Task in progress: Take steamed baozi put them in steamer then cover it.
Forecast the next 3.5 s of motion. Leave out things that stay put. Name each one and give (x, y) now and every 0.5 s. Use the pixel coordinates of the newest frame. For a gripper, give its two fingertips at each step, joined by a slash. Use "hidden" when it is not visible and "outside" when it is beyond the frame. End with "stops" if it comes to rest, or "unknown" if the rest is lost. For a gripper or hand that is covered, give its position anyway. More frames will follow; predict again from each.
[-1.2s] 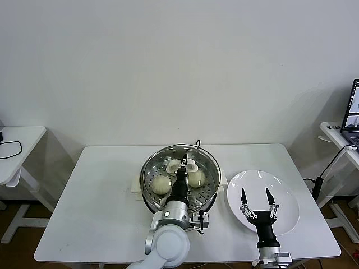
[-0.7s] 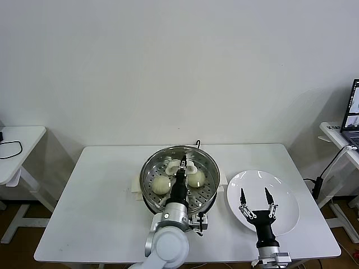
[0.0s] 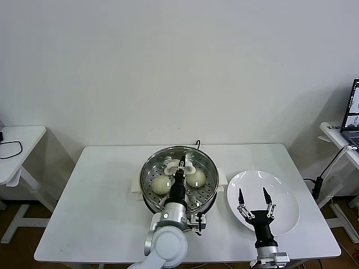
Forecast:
robot's left gripper: (184, 156)/(184, 159) (183, 158)/(183, 160) (181, 156)/(180, 163) (174, 156)/(176, 172) (149, 151)/(171, 166) (110, 162)/(138, 169) (100, 173)/(127, 177) (98, 175)/(125, 179)
robot's right gripper: (267, 189)/(243, 190) (265, 189)/(241, 190) (264, 189)/(240, 190) (265, 188)/(241, 189) (269, 186)/(245, 187) (276, 180)/(250, 181) (277, 179)/(251, 179) (278, 178)/(252, 178)

